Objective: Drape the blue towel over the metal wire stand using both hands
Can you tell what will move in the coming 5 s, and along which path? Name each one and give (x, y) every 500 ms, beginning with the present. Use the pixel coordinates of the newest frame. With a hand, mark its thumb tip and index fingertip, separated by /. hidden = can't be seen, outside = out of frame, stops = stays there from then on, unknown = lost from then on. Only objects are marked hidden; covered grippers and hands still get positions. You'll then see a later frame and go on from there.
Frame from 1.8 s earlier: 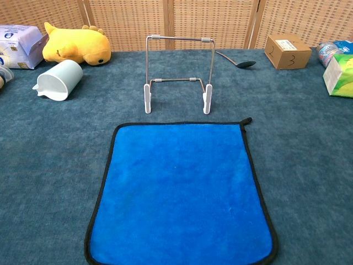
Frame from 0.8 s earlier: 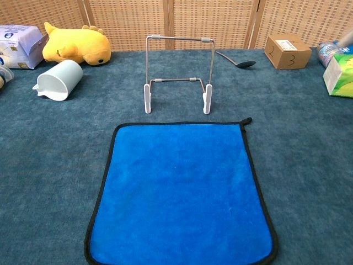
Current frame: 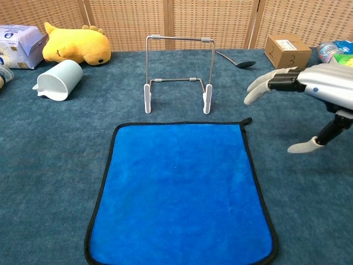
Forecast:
left robot hand: outside outside outside outside outside outside outside outside (0, 141)/(11, 100) (43, 159)/(76, 122) (71, 171)/(112, 139)
right robot hand: (289, 150)/(246, 103) (276, 161)/(232, 121) (265, 171)/(220, 135) (259, 174)/(215, 140) (253, 172)/(208, 138) (240, 162)/(213, 144) (230, 154)/(221, 151) (234, 160)/(229, 154) (236, 160)/(231, 153) (239, 157)/(233, 149) (241, 155)/(235, 148)

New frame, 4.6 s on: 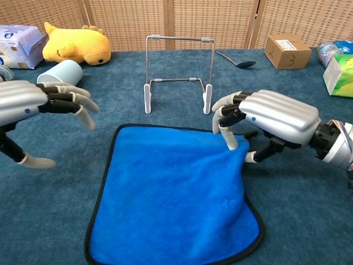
blue towel with black trim: (176, 194) (176, 194) (176, 194) (177, 194) (178, 193) (179, 193) (180, 193) (183, 193) (184, 193) (184, 192) (181, 188)
left robot hand: (54, 164)/(92, 128) (76, 173)/(116, 142) (88, 177)/(130, 146) (92, 181)/(140, 144) (98, 184)/(147, 144) (105, 184)/(150, 148) (113, 178)/(153, 145) (125, 172)/(155, 153) (133, 167)/(149, 162) (129, 162)/(136, 164) (122, 150)/(129, 152)
right robot hand: (239, 156)/(234, 149) (241, 155)/(235, 147) (243, 153)/(237, 146) (244, 153)/(239, 145) (246, 151)/(241, 143) (246, 151)/(241, 143) (246, 151)/(242, 143) (247, 149)/(243, 141) (248, 147)/(243, 139) (247, 146)/(242, 138) (244, 140)/(239, 131)

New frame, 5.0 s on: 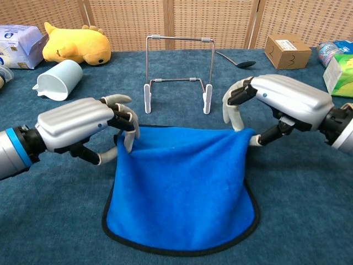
blue towel with black trim: (181, 188) (176, 133) (170, 72) (169, 31) (174, 17) (178, 18) (178, 29) (177, 37) (178, 41) (179, 43) (180, 44)
left robot hand: (122, 150)/(129, 152) (105, 100)/(115, 101) (96, 32)/(108, 32) (101, 0)/(113, 0) (113, 0)/(124, 0) (122, 0)/(132, 0) (127, 0)/(135, 0) (128, 2)/(135, 1) (128, 7)/(134, 4) (127, 14)/(132, 10) (125, 19)/(131, 14)
right robot hand: (244, 140)/(239, 131) (245, 88)/(240, 77) (237, 27)/(231, 22) (230, 0)/(224, 0) (228, 0)/(222, 0) (225, 0)/(220, 0) (221, 0)/(217, 0) (218, 0)/(215, 0) (220, 0)/(216, 0) (224, 2)/(220, 0) (226, 4)/(222, 0)

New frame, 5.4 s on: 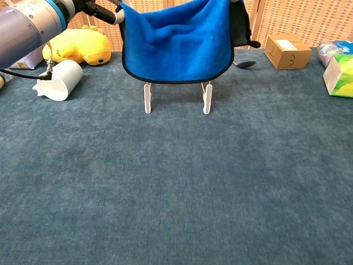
blue towel with black trim: (180, 43) (180, 41) (180, 44) (180, 49) (181, 55) (183, 61) (186, 65) (182, 69) stops
left robot hand: (127, 14)/(132, 9) (125, 13)/(131, 8) (123, 16)/(130, 11) (122, 23)/(128, 17) (121, 29)/(127, 15) (118, 33)/(117, 4) (111, 37)/(101, 2) (108, 37)/(98, 2) (101, 35)/(85, 2) (59, 39)/(38, 6) outside
right robot hand: (227, 1)/(223, 0) (228, 0)/(224, 0) (233, 5)/(230, 0) (237, 12)/(234, 3) (238, 21)/(233, 7) (240, 27)/(226, 4) (241, 29)/(224, 0) (249, 34)/(226, 0) (267, 35)/(239, 0) (304, 26)/(279, 0) outside

